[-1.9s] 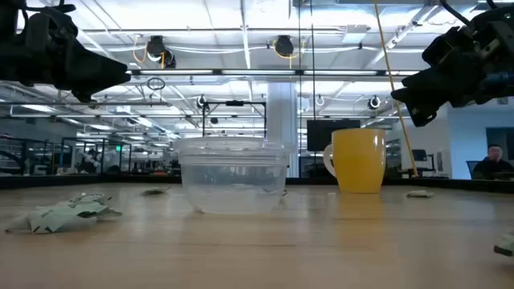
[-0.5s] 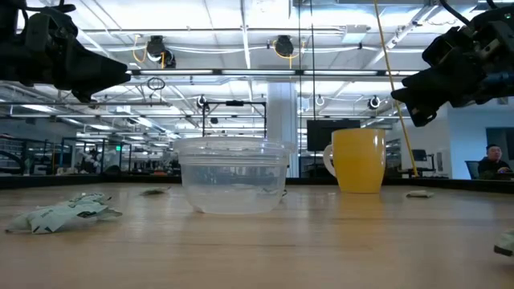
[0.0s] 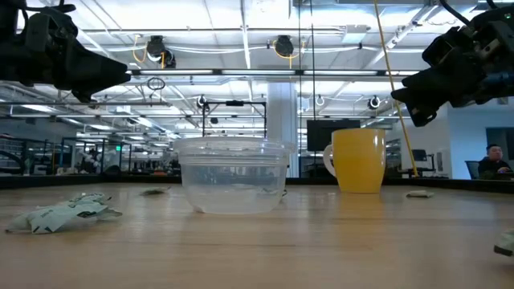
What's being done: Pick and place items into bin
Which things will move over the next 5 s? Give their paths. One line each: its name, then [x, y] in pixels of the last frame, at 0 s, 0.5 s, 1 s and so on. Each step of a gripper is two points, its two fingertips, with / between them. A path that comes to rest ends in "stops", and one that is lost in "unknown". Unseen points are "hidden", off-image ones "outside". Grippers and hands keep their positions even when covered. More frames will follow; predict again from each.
robot's right gripper: [406, 90]/[397, 100] [406, 90]/[397, 100] [406, 90]/[397, 100] [406, 90]/[397, 100] [406, 90]/[397, 100] [405, 86]/[396, 95] [404, 85]/[395, 94] [400, 55]/[390, 62] [401, 38]/[391, 47] stops

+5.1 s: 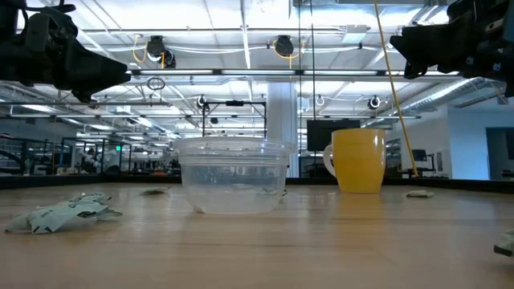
crumpled pale green wrapper: [155, 191] [155, 191] [155, 191] [155, 191] [155, 191] [155, 191] [155, 191] [152, 188] [155, 189] [168, 192] [172, 185]
robot's left gripper: [130, 78]/[126, 70] [130, 78]/[126, 70] [130, 78]/[126, 70] [128, 43]/[124, 30] [129, 44]/[131, 36] [146, 91]/[144, 88] [138, 163]/[140, 160] [145, 190]/[149, 191] [150, 190]/[150, 190] [196, 139]/[195, 139] [162, 171]/[160, 175]
robot's right gripper: [401, 41]/[391, 48] [401, 41]/[391, 48] [390, 65]/[383, 72] [372, 52]/[367, 60] [342, 64]/[338, 70] [328, 80]/[324, 84] [319, 77]/[317, 76] [317, 75]/[317, 72] [314, 66]/[315, 62] stops

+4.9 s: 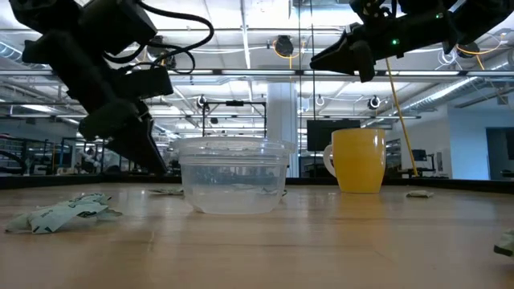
clear plastic container: [234, 174] [234, 174] [234, 174] [232, 174] [225, 171] [206, 172] stops
crumpled pale green wrapper: [168, 192] [190, 158] [212, 125] [229, 108] [227, 157] [210, 197] stops
robot's left gripper: [164, 169]/[163, 172] [157, 189]/[156, 194] [187, 156]/[187, 157] [208, 92]/[208, 92] [210, 159]/[210, 159] [208, 174]/[206, 173] [224, 94]/[222, 91] [201, 78]/[201, 78] [199, 88]/[199, 89] [199, 92]/[199, 93] [198, 93]/[198, 94]
robot's right gripper: [313, 63]/[314, 59] [313, 63]/[314, 59] [313, 63]/[314, 59] [313, 63]/[314, 59] [313, 63]/[314, 60] [313, 63]/[315, 60] [314, 67]/[315, 64] [337, 63]/[333, 65] [417, 137]/[416, 138] [416, 178]/[415, 178] [420, 193]/[420, 192]

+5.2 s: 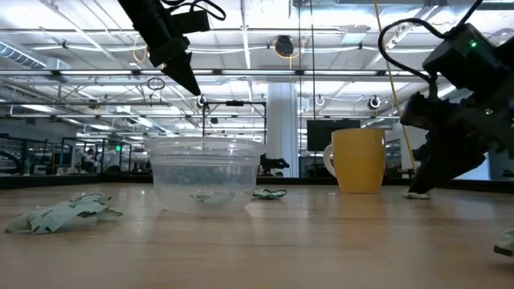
small pale green wrapper: [416, 193] [322, 95] [240, 90] [229, 118] [226, 147] [224, 168] [222, 189] stops
crumpled pale green wrapper: [239, 188] [239, 188] [239, 188] [239, 188] [239, 188] [239, 188] [239, 188] [239, 188] [238, 187] [236, 184] [234, 173]
robot's left gripper: [198, 93]/[199, 94] [198, 92]/[198, 94] [194, 91]/[194, 93] [194, 92]/[195, 94] [194, 93]/[195, 95] [195, 93]/[197, 94] [210, 120]/[211, 120] [222, 162]/[223, 163] [232, 181]/[235, 187] [233, 184]/[235, 186] [230, 175]/[231, 175]
robot's right gripper: [412, 180]/[412, 181] [315, 62]/[314, 62] [240, 75]/[239, 76] [226, 110]/[225, 111] [232, 121]/[227, 124] [239, 67]/[233, 71] [285, 42]/[286, 40] [309, 47]/[313, 42] [316, 59]/[320, 55] [317, 64]/[321, 60] [318, 65]/[322, 61]

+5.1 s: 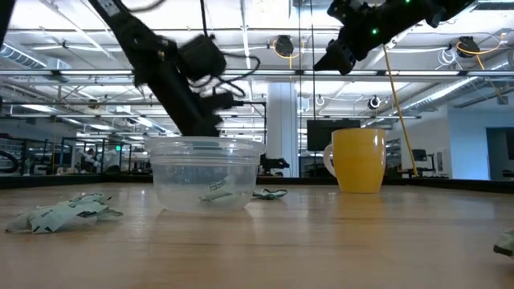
crumpled pale green wrapper: [234, 170] [223, 74] [183, 101] [191, 131] [193, 150] [190, 166] [187, 181] stops
robot's left gripper: [226, 165]/[226, 165] [202, 71]/[202, 70] [148, 88]/[146, 87] [162, 129]/[161, 129] [180, 134]/[175, 129] [184, 100]/[178, 95] [182, 93]/[179, 91] [196, 99]/[195, 98] [226, 77]/[226, 78] stops
robot's right gripper: [318, 67]/[322, 62] [318, 67]/[323, 63] [318, 67]/[323, 63] [318, 67]/[323, 63] [317, 67]/[322, 63] [300, 45]/[301, 47] [347, 65]/[345, 70] outside outside outside outside

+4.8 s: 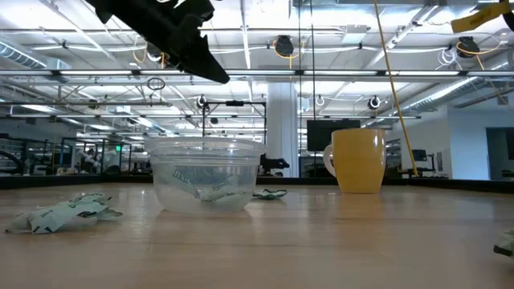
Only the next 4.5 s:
crumpled pale green wrapper: hidden hidden [450, 197] [336, 158] [222, 120] [231, 133] [228, 154] [220, 179] stops
robot's left gripper: [227, 81]/[228, 80] [227, 80]/[228, 80] [229, 76]/[231, 76] [211, 95]/[212, 96] [207, 97]/[209, 99] [208, 97]/[209, 98] [208, 97]/[210, 98] [205, 101]/[206, 103] [159, 126]/[155, 124] [125, 131]/[115, 126]
robot's right gripper: outside outside [413, 170]/[413, 170] [251, 89]/[251, 90] [224, 105]/[224, 105] [235, 121]/[235, 121] [237, 120]/[234, 124] [252, 79]/[247, 89] [327, 46]/[321, 55] [361, 57]/[358, 63]

